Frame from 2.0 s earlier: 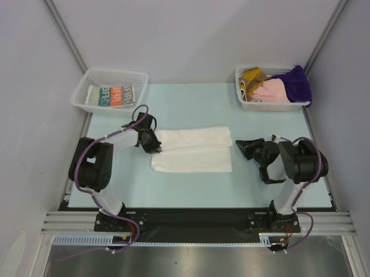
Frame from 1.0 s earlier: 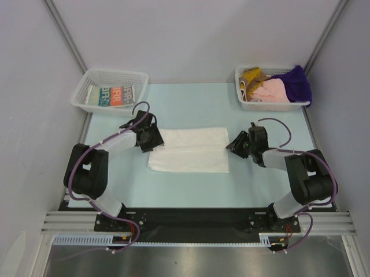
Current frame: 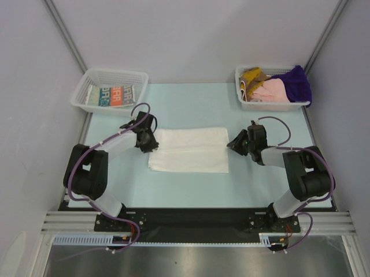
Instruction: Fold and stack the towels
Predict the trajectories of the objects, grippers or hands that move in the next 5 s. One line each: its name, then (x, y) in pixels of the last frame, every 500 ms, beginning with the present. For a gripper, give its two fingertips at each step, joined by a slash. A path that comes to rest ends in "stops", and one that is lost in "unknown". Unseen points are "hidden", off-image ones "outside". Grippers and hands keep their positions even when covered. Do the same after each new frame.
robot's left gripper: (152, 150)/(156, 149) (151, 152)/(156, 150) (152, 147)/(156, 146) (153, 149)/(154, 148) (152, 149)/(156, 148) (154, 147)/(154, 147) (151, 140)/(151, 140) (149, 141)/(149, 141) (149, 150)/(149, 150) (148, 153)/(148, 153) (147, 156)/(147, 156)
robot's right gripper: (228, 145)/(230, 146) (228, 145)/(230, 146) (228, 144)/(230, 145) (229, 145)/(230, 146) (228, 144)/(229, 145) (228, 143)/(228, 143) (230, 136)/(230, 136) (230, 146)/(230, 146) (231, 157)/(231, 157) (230, 162)/(230, 162) (229, 168)/(229, 168)

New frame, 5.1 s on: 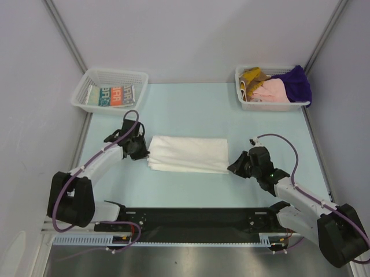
white towel: (188, 155) (189, 155) (189, 155) (189, 155) (189, 155) (188, 155) (188, 155) (187, 148) (185, 138) (183, 127) (174, 117)
robot's left gripper: (147, 156)/(147, 156) (146, 161)/(147, 161) (142, 150)/(149, 148) (169, 151)/(172, 150) (165, 154)/(171, 150) (155, 151)/(165, 145) (140, 153)/(155, 147) (148, 158)/(159, 154) (159, 151)/(159, 151) (164, 113)/(164, 113) (150, 97)/(150, 97)
robot's right gripper: (229, 168)/(229, 168) (229, 168)/(229, 168) (233, 160)/(237, 162) (207, 151)/(209, 152) (214, 146)/(215, 147) (224, 141)/(225, 141) (226, 133)/(227, 134) (212, 133)/(214, 133) (211, 136)/(213, 137) (214, 123)/(216, 123) (215, 117)/(217, 117)

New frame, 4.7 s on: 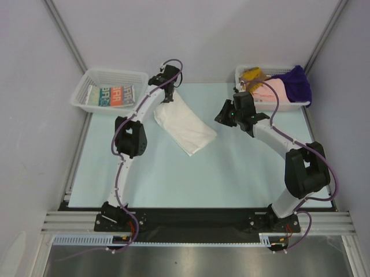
white towel: (183, 123) (169, 112) (157, 97) (138, 81) (128, 81) (124, 83) (118, 84) (112, 88) (109, 92) stops
robot's left gripper: (162, 102)/(162, 102) (145, 92)/(145, 92) (137, 73)/(137, 73) (115, 61)/(115, 61) (98, 64)/(98, 64) (97, 69)/(97, 70) (89, 72)/(89, 72) (84, 74)/(94, 74) (85, 77)/(100, 75) (137, 68)/(154, 66) (175, 105)/(193, 105)
robot's right gripper: (215, 119)/(217, 120) (214, 116)/(216, 116) (208, 113)/(210, 113) (204, 111)/(206, 111) (199, 111)/(201, 111) (197, 111)/(199, 111) (194, 111)/(196, 111) (193, 111)/(195, 111) (193, 111)/(195, 111) (227, 93)/(230, 94) (240, 79)/(247, 81)

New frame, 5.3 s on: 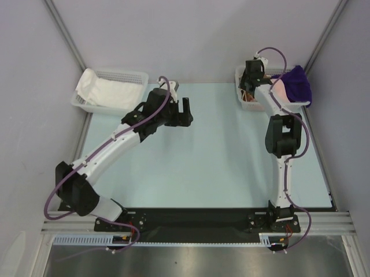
yellow and brown bear towel: (252, 83) (252, 83) (244, 78) (221, 102) (205, 143) (207, 150) (207, 150) (207, 150) (207, 150) (209, 147) (210, 144)
robot's left gripper: (174, 117)/(192, 118) (174, 126)/(191, 129) (172, 125)/(188, 128) (158, 116)/(174, 116) (158, 123)/(172, 121) (140, 143)/(153, 137) (139, 142)/(151, 136) (140, 142)/(152, 136) (141, 143)/(153, 137) (153, 147)/(164, 141) (171, 134)/(181, 130)
robot's right gripper: (244, 85)/(251, 87) (247, 87)/(247, 87) (249, 63)/(249, 63) (236, 53)/(236, 53) (233, 134)/(239, 135) (179, 117)/(185, 115) (167, 138)/(172, 134) (167, 139)/(173, 135) (172, 139)/(172, 139) (184, 116)/(184, 116) (213, 109)/(213, 109)

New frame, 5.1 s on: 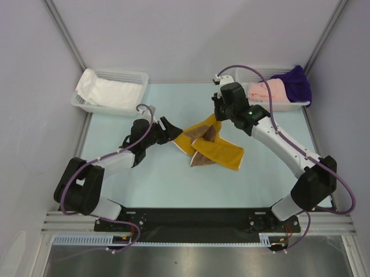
yellow and brown bear towel: (210, 143) (212, 142) (214, 141) (208, 132) (198, 119) (202, 121) (198, 128) (198, 143) (195, 133) (195, 143) (195, 144)
robot's left gripper: (173, 134)/(182, 130) (179, 138)/(187, 135) (186, 128)/(188, 127) (186, 119)/(186, 119) (162, 84)/(162, 84) (148, 94)/(148, 94) (165, 78)/(165, 78) (179, 95)/(179, 95) (175, 95)/(175, 95) (174, 123)/(174, 123) (162, 138)/(172, 135)
robot's right gripper: (216, 111)/(216, 111) (222, 109)/(222, 109) (225, 108)/(225, 108) (228, 104)/(228, 104) (241, 80)/(241, 80) (249, 79)/(249, 79) (230, 66)/(230, 66) (214, 93)/(214, 93) (217, 91)/(217, 91) (213, 118)/(213, 118) (217, 135)/(222, 136)

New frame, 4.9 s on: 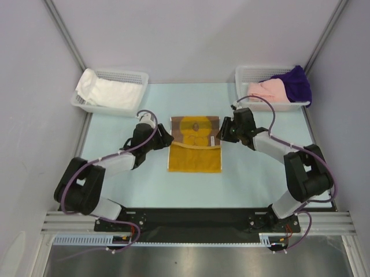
robot's left gripper: (165, 139)/(173, 137) (161, 143)/(168, 140) (167, 148)/(172, 145) (170, 146)/(172, 145) (170, 146)/(172, 145) (171, 145)/(171, 145) (172, 144)/(172, 144) (172, 144)/(172, 144) (172, 141)/(172, 141) (168, 140)/(168, 140) (166, 148)/(166, 148)
robot's right gripper: (217, 136)/(221, 137) (221, 138)/(225, 138) (221, 140)/(225, 141) (221, 140)/(225, 141) (221, 142)/(226, 143) (218, 144)/(224, 145) (218, 146)/(223, 147) (221, 146)/(221, 146) (222, 140)/(222, 140) (220, 141)/(220, 141) (221, 145)/(221, 145)

